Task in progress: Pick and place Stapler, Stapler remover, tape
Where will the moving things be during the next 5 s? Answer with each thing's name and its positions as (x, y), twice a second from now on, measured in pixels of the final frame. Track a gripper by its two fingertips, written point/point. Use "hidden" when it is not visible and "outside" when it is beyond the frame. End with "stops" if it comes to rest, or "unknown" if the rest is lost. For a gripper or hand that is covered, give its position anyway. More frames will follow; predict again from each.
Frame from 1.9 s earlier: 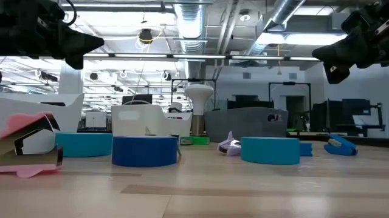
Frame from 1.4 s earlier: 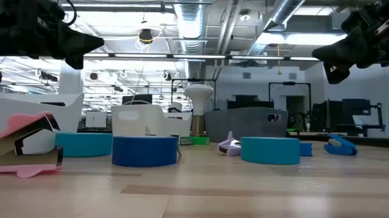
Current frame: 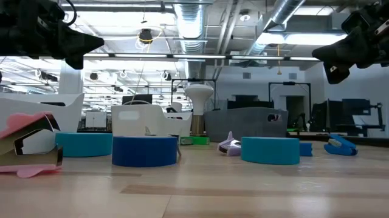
robot's left gripper: (104, 42)/(104, 42) (104, 42)/(104, 41) (107, 34)/(107, 34) (137, 49)/(137, 49) (151, 25)/(151, 24) (146, 12)/(146, 11) stops
robot's right gripper: (312, 56)/(312, 56) (312, 55)/(312, 55) (305, 39)/(305, 39) (301, 53)/(301, 53) (311, 69)/(311, 69) (325, 83)/(325, 83) (348, 80)/(348, 80) (340, 91)/(350, 91) (332, 100)/(351, 101) (337, 121)/(352, 122) (337, 135)/(351, 136)

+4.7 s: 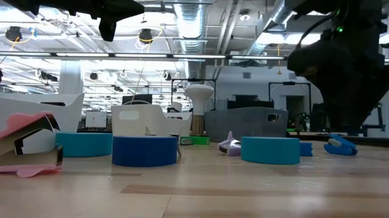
small blue stapler: (340, 145) (340, 146) (332, 137) (322, 127) (293, 104) (266, 84) hidden hidden hidden hidden hidden
robot's right gripper: (336, 130)/(352, 131) (332, 137)/(346, 138) (330, 155)/(338, 154) (322, 135)/(328, 135) (293, 103)/(298, 105) (259, 87)/(262, 89) (251, 113)/(255, 114) (241, 127)/(244, 128) (240, 128)/(244, 128) (238, 128)/(246, 128) (240, 128)/(248, 127)

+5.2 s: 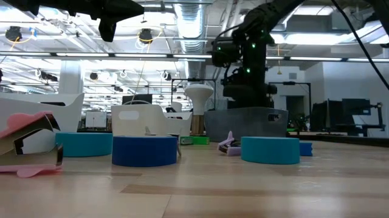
teal tape roll: (270, 150) (270, 150) (270, 150) (270, 150) (270, 150) (270, 150) (270, 150) (270, 150) (271, 149) (280, 148) (300, 150)
robot's right gripper: (246, 123)/(253, 121) (227, 94)/(232, 95) (232, 82)/(232, 83) (236, 68)/(237, 69) (261, 53)/(262, 54) (279, 69)/(284, 74) (278, 95)/(290, 102) (285, 114)/(296, 117) (273, 141)/(284, 141) (278, 143)/(286, 142) (290, 135)/(297, 133)

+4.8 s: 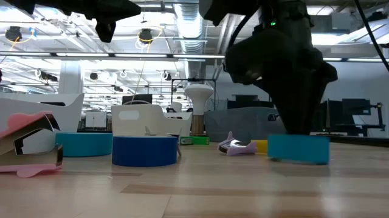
teal tape roll: (298, 149) (304, 151) (309, 154) (312, 155) (312, 155) (312, 155) (314, 154) (319, 151) (290, 122) (237, 76) (184, 30)
robot's left gripper: (141, 11)/(141, 10) (141, 11)/(141, 11) (141, 11)/(141, 11) (141, 12)/(141, 11) (141, 12)/(141, 11) (141, 12)/(141, 11) (141, 12)/(141, 11) (141, 12)/(141, 11) (141, 11)/(141, 11) (145, 8)/(145, 7) outside
robot's right gripper: (294, 136)/(301, 135) (289, 137)/(296, 135) (293, 137)/(297, 137) (301, 117)/(303, 120) (304, 121)/(302, 124) (305, 121)/(303, 124) (313, 128)/(307, 131) (318, 158)/(315, 157) (281, 120)/(281, 121) (192, 37)/(193, 39) (176, 33)/(177, 35)

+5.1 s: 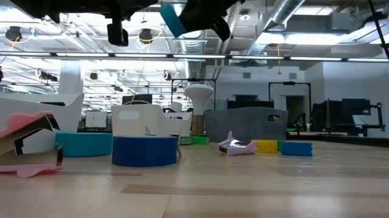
teal tape roll: (174, 21) (167, 11) (168, 2) (170, 4) (165, 1) (157, 7) (153, 14) (151, 22) (149, 30) (149, 58) (164, 90)
robot's left gripper: (158, 2)/outside (158, 4)/outside (158, 8)/outside (158, 4)/outside (158, 3)/outside (158, 2)/outside outside outside (158, 5)/(158, 2) (158, 56)/(158, 54) (171, 99)/(172, 99)
robot's right gripper: (174, 30)/(175, 31) (167, 20)/(168, 21) (168, 9)/(169, 11) (168, 13)/(169, 14) (164, 8)/(165, 10) (160, 11)/(161, 13) (152, 11)/(153, 13) (152, 8)/(154, 12) outside/(198, 7) outside/(231, 2) outside/(231, 6)

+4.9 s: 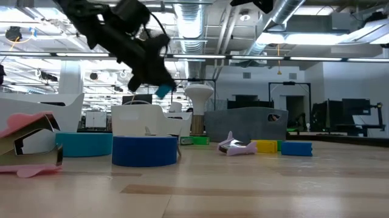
robot's left gripper: (174, 90)/(175, 89) (167, 117)/(168, 117) (166, 121)/(169, 120) (164, 111)/(170, 108) (167, 86)/(172, 81) (158, 7)/(158, 7) outside outside outside stops
robot's right gripper: outside/(231, 5) (230, 2)/(232, 8) (230, 2)/(232, 8) outside/(236, 1) outside outside outside/(253, 3) (241, 40)/(239, 43) (244, 71)/(239, 73) (237, 115)/(231, 115) (236, 125)/(226, 123)

